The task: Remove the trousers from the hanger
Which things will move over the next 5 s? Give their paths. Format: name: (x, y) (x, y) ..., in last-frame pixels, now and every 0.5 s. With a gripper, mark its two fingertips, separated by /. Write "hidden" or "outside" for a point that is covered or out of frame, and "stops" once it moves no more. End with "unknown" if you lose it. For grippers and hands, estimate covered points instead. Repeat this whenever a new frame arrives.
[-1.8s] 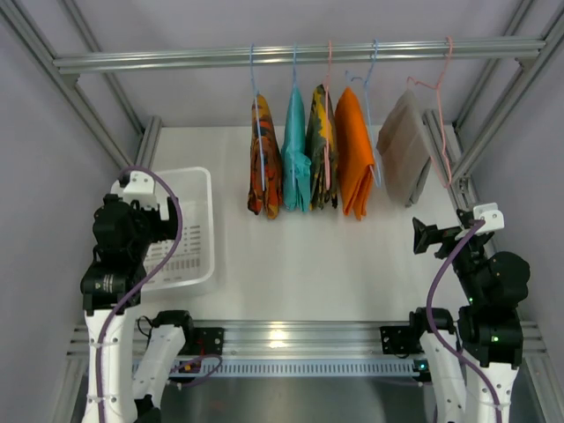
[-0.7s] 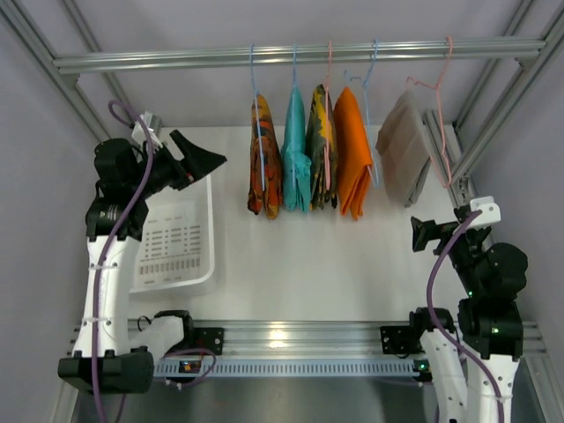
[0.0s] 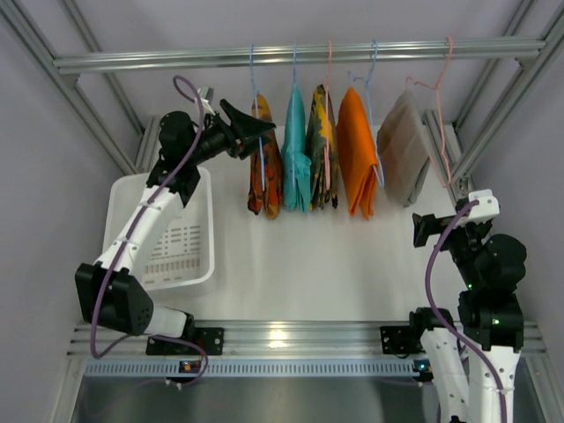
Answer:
orange camouflage trousers: (264, 164) (264, 164) (264, 165) (263, 163) (258, 161) (265, 178) (260, 179) (255, 173) (257, 171) (258, 178) (263, 184)
light blue wire hanger: (258, 123) (258, 124) (256, 122) (254, 119) (248, 131) (253, 164) (249, 175) (244, 171) (246, 169) (249, 167) (254, 163)
robot's left gripper: (269, 138)/(274, 125) (277, 129)/(278, 124) (272, 126)/(272, 126) (272, 116)/(272, 116) (267, 134)/(267, 134) (269, 179)/(269, 179) (267, 191)/(267, 191) (263, 183)/(263, 183) (263, 182)/(263, 182) (263, 174)/(264, 174) (199, 168)/(229, 186)
robot's right gripper: (415, 213)/(456, 206) (416, 213)/(456, 206) (416, 213)/(457, 206) (414, 213)/(455, 204) (403, 204)/(440, 192) (374, 172)/(393, 166) (314, 151)/(322, 148) (252, 156)/(258, 156) (229, 158)/(234, 160) (226, 151)/(227, 151) (237, 151)/(237, 151)

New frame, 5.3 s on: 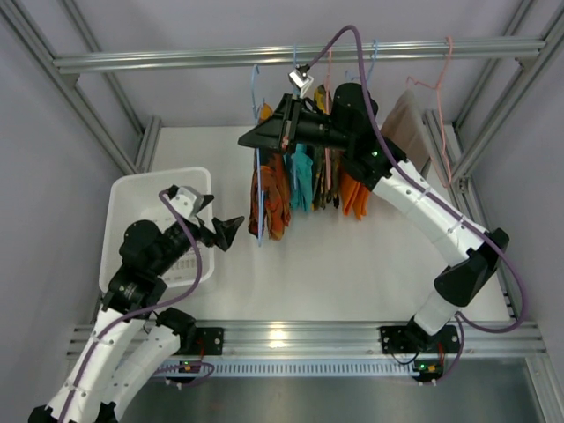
orange camouflage trousers: (269, 178) (268, 174) (271, 165) (270, 163) (264, 165) (255, 165) (240, 149) (183, 106) (76, 139) (75, 210) (120, 238)
light blue wire hanger: (258, 158) (259, 152) (260, 150) (259, 154) (261, 160) (270, 168) (276, 174) (277, 176) (281, 174) stops
robot's left gripper: (215, 196)/(243, 216) (231, 181)/(258, 202) (238, 173)/(265, 192) (242, 166)/(263, 179) (250, 159)/(251, 160) (233, 139)/(233, 139) (210, 92)/(210, 92) (113, 39)/(113, 39) outside outside (63, 209)/(64, 209)
robot's right gripper: (239, 141)/(240, 141) (240, 135)/(240, 135) (239, 131)/(239, 132) (235, 135)/(235, 135) (237, 146)/(238, 146) (255, 157)/(255, 157) (265, 166)/(265, 166) (269, 172)/(269, 172) (273, 171)/(273, 170) stops

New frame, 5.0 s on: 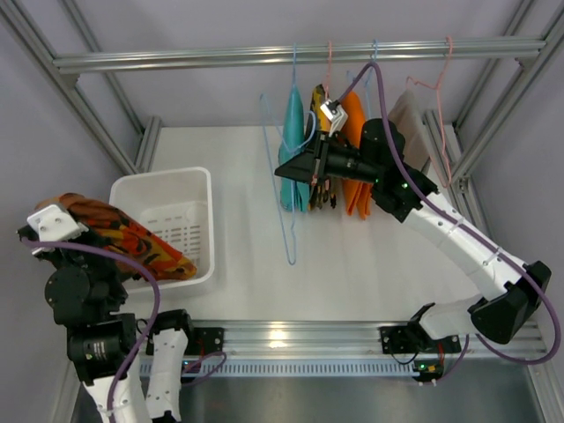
orange camouflage trousers: (123, 240) (152, 234) (168, 230) (172, 225) stops
light blue wire hanger: (285, 172) (285, 173) (285, 173) (284, 171) (274, 161) (255, 148) (248, 152) (249, 152) (257, 148) (253, 128) (245, 114)
robot's left gripper: (63, 209)/(64, 209) (103, 195)/(103, 195) (132, 198)/(133, 198) (142, 202)/(166, 188) (112, 158)/(151, 150) (178, 160)/(203, 168) (250, 178)/(263, 192) (261, 180)/(263, 181) (267, 174)/(267, 174) (265, 141)/(265, 141) (256, 121)/(256, 121)
robot's right gripper: (276, 171)/(276, 171) (277, 171)/(278, 171) (276, 171)/(277, 171) (276, 170)/(276, 170) (270, 160)/(270, 160) (242, 143)/(243, 143) (236, 146)/(237, 146) (237, 147)/(238, 147) (241, 150)/(264, 149) (278, 145)/(299, 141) (296, 150)/(314, 141)

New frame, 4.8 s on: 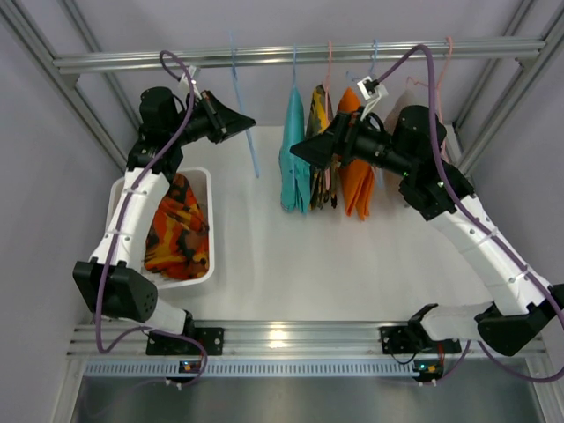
light blue wire hanger: (244, 111) (246, 121) (252, 120) (250, 121) (252, 121) (253, 120) (249, 121) (252, 120) (246, 121) (253, 120) (254, 120)
teal trousers: (295, 157) (295, 157) (295, 157) (295, 157) (295, 158) (295, 161) (295, 164) (290, 151) (290, 164) (295, 192) (291, 170)
light blue wire hanger: (293, 122) (293, 122) (293, 122) (293, 122) (294, 122) (295, 123) (296, 124) (289, 111) (290, 137) (293, 164) (290, 156)
robot's left gripper: (254, 122)/(254, 122) (256, 131)/(256, 131) (241, 134)/(252, 128) (253, 121)/(267, 127) (285, 134)/(301, 137) (300, 137)/(309, 138) (309, 136)/(309, 136) (304, 121)/(304, 121) (306, 157)/(306, 157) (306, 185)/(306, 185) (304, 190)/(304, 190)
robot's right gripper: (291, 148)/(310, 140) (297, 151)/(316, 143) (297, 152)/(317, 144) (327, 139)/(348, 129) (332, 143)/(353, 135) (336, 145)/(355, 141) (339, 145)/(353, 143) (340, 139)/(351, 135) (320, 141)/(328, 137) (283, 150)/(290, 149) (274, 150)/(275, 150)

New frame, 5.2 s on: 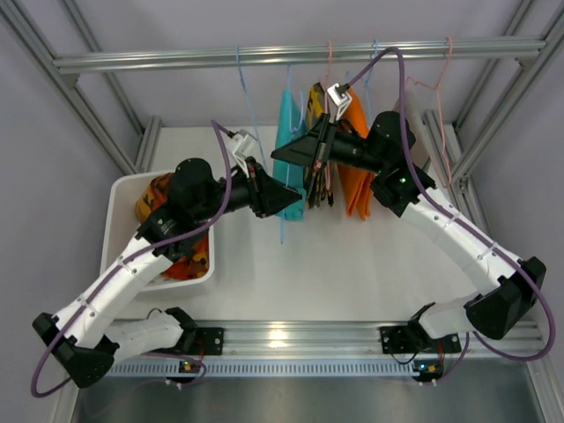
teal trousers: (289, 161) (299, 199) (297, 203) (301, 201) (301, 195) (294, 191) (290, 194) (291, 200) (308, 204) (314, 204) (317, 198)
light blue wire hanger: (288, 152) (300, 165) (300, 165) (302, 161) (303, 154) (305, 153) (309, 152) (312, 151) (317, 144) (318, 142) (318, 138)
robot's left gripper: (298, 192)/(301, 195) (249, 217)/(268, 248) (262, 226)/(278, 259) (281, 222)/(301, 254) (282, 216)/(295, 232) (277, 209)/(278, 211) (272, 191)/(274, 193) (278, 192)/(280, 194) (290, 209)/(296, 219) (297, 207)/(310, 228) (294, 196)/(312, 216)
robot's right gripper: (272, 153)/(272, 153) (282, 171)/(282, 171) (283, 165)/(283, 165) (283, 152)/(283, 153) (286, 146)/(286, 147) (288, 144)/(288, 144) (296, 146)/(296, 146) (298, 142)/(298, 142) (300, 124)/(300, 124) (301, 123)/(301, 123) (300, 118)/(300, 118)

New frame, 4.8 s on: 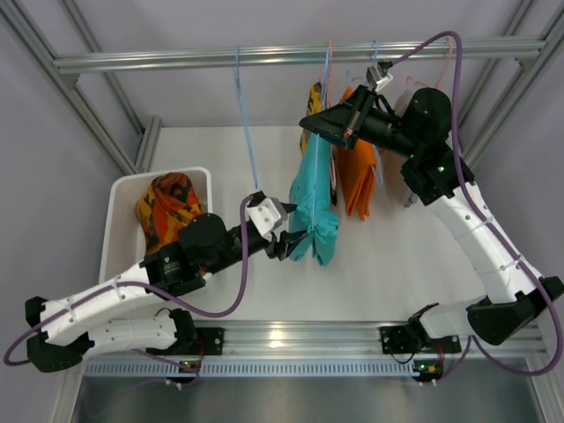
teal trousers: (314, 203) (319, 193) (299, 184) (312, 188) (311, 188) (310, 190) (310, 184) (302, 187) (301, 194) (309, 188) (316, 185)
light blue wire hanger: (318, 141) (318, 136) (316, 134) (318, 134) (317, 134) (318, 134) (320, 134) (322, 140) (326, 143) (332, 136) (336, 134)
robot's left gripper: (298, 207)/(312, 229) (299, 194)/(313, 209) (280, 190)/(284, 193) (286, 197)/(305, 220) (289, 189)/(309, 209) (285, 181)/(307, 201) (297, 186)/(307, 196) (291, 188)/(291, 189) (295, 188)/(295, 189) (303, 186)/(305, 188) (304, 194)/(312, 209)
robot's right gripper: (302, 120)/(302, 121) (300, 117)/(300, 117) (303, 114)/(304, 114) (303, 115)/(303, 115) (303, 115)/(303, 116) (303, 116)/(303, 117) (304, 116)/(304, 117) (322, 130)/(322, 130) (325, 135)/(326, 135) (332, 108)/(332, 108) (325, 114)/(325, 115)

